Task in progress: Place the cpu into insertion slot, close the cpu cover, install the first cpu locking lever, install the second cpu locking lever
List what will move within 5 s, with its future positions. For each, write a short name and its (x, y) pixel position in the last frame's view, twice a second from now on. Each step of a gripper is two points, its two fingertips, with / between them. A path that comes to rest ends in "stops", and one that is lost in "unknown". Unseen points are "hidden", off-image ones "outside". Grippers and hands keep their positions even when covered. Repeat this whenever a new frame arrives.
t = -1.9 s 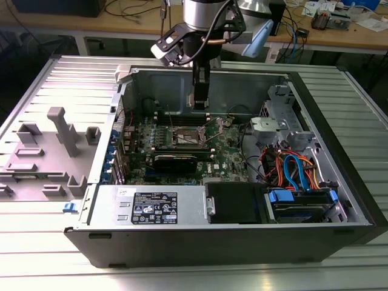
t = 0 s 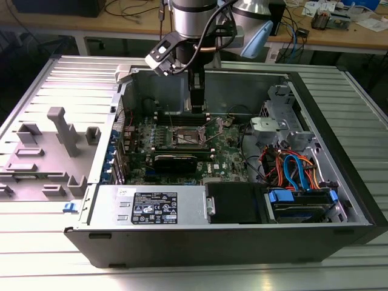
square silver CPU chip: (195, 105) (195, 107) (194, 108) (194, 108) (194, 109) (193, 111) (193, 112) (193, 113) (193, 113) (193, 115) (192, 117)
gripper: (197, 112)/(196, 99) (195, 114)/(194, 101) (195, 114)/(194, 101) (195, 114)/(194, 102) (195, 115)/(194, 103) (194, 118)/(193, 105) (194, 119)/(193, 106) (194, 119)/(193, 107) (194, 119)/(193, 107) (194, 121)/(193, 108) (194, 123)/(193, 110)

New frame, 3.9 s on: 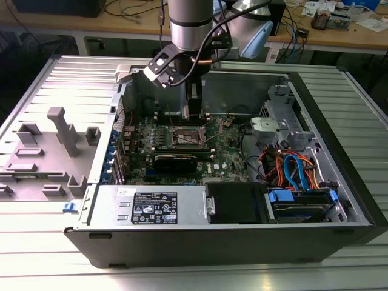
square silver CPU chip: (193, 113) (193, 115) (193, 116) (192, 118) (192, 118) (192, 119) (192, 120) (192, 121) stops
gripper: (194, 119)/(193, 107) (194, 120)/(193, 108) (194, 123)/(193, 110) (193, 124)/(192, 112) (193, 125)/(192, 112) (193, 125)/(192, 112) (193, 126)/(192, 113) (193, 127)/(192, 115) stops

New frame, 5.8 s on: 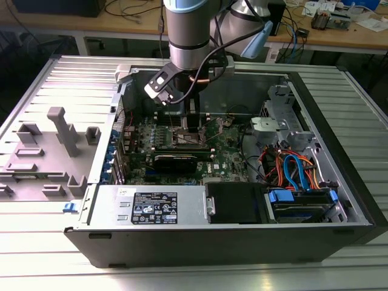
square silver CPU chip: (192, 124) (191, 125) (191, 126) (191, 126) (191, 127) (191, 127) (190, 128) (190, 129) (189, 130) stops
gripper: (193, 131)/(192, 118) (193, 131)/(192, 119) (193, 132)/(192, 120) (193, 133)/(192, 120) (192, 133)/(191, 121) (192, 134)/(191, 121) (192, 134)/(191, 122) (191, 135)/(190, 123) (190, 136)/(189, 123) stops

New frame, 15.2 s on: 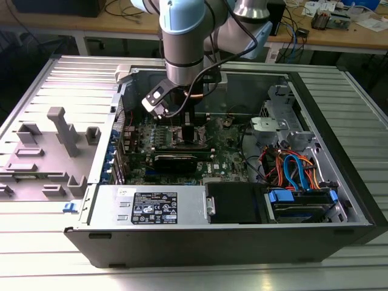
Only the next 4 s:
gripper: (189, 143)/(188, 127) (189, 141)/(188, 125) (189, 136)/(189, 128) (189, 132)/(189, 132) stops

